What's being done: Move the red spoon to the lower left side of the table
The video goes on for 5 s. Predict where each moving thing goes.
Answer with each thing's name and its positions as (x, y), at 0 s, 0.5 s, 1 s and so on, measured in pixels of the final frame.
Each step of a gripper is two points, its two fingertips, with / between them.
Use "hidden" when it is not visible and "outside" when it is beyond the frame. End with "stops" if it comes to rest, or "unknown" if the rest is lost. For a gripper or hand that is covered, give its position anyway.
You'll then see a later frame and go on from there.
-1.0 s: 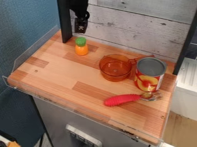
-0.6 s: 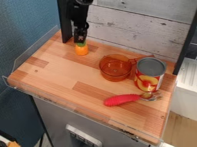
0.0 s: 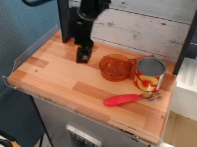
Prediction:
red-handled metal fork: (132, 99) (132, 99) (132, 99) (132, 99) (132, 99) (128, 94) (104, 69) (74, 48) (53, 46) (45, 53) (44, 59)
can of peaches: (150, 75) (150, 75) (150, 75) (150, 74) (149, 74) (149, 74) (147, 72) stops
black robot gripper: (82, 63)/(85, 51) (96, 87)/(100, 74) (108, 106)/(114, 92) (114, 111)/(119, 97) (116, 108)/(120, 98) (113, 101)/(115, 93) (89, 77)/(91, 71) (63, 58)/(62, 52) (45, 55)/(41, 50) (39, 61)/(33, 57) (41, 69)/(32, 63)

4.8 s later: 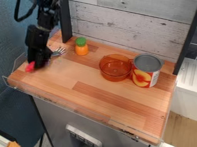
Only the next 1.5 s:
black robot gripper: (40, 68)/(33, 63) (42, 70)/(32, 63) (44, 65)/(32, 55) (46, 50)/(34, 40)

